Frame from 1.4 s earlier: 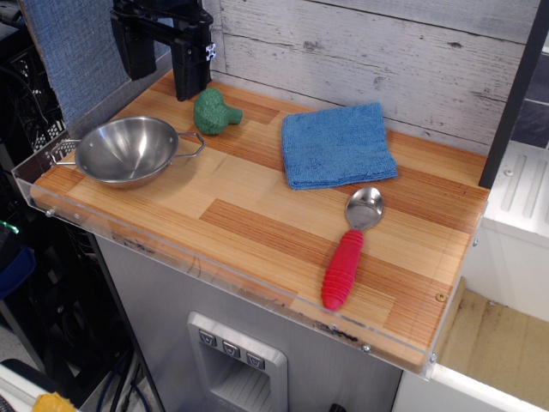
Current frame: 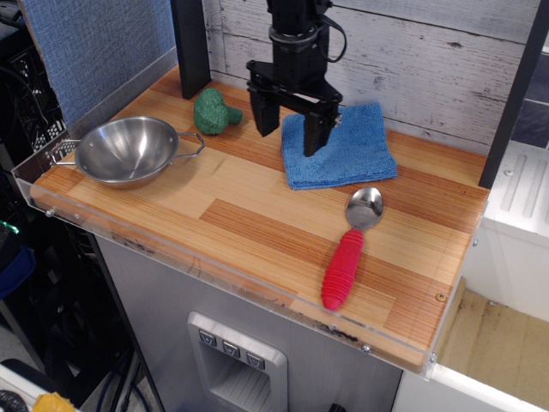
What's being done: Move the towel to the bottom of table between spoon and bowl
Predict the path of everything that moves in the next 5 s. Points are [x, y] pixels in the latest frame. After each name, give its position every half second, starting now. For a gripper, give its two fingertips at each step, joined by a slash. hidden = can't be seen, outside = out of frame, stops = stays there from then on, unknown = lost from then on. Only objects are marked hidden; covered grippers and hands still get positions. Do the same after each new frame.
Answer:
blue folded towel: [336, 147] [336, 147] [336, 147] [335, 148] [327, 154] [293, 177] [244, 213] [226, 225] [237, 224] [244, 222] [244, 222]
black robot gripper: [267, 132]/[312, 154] [297, 131]/[342, 151] [308, 142]/[350, 163] [308, 144]/[348, 167] [298, 151]/[340, 173] [265, 173]/[305, 197] [215, 207]/[257, 233] [195, 221]/[234, 251] [206, 193]/[247, 215] [208, 163]/[255, 186] [194, 142]/[243, 166]

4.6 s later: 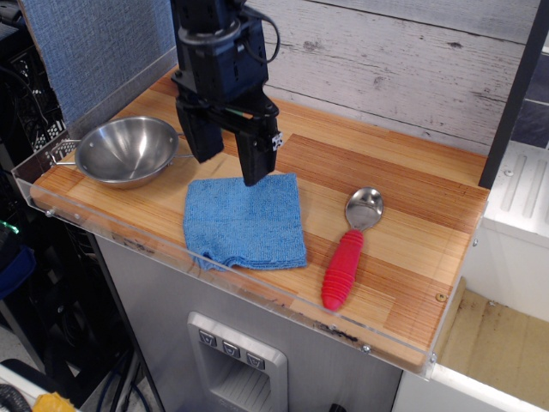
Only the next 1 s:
black robot gripper: [207, 159]/[255, 183] [191, 138]/[240, 162] [176, 118]/[225, 141]

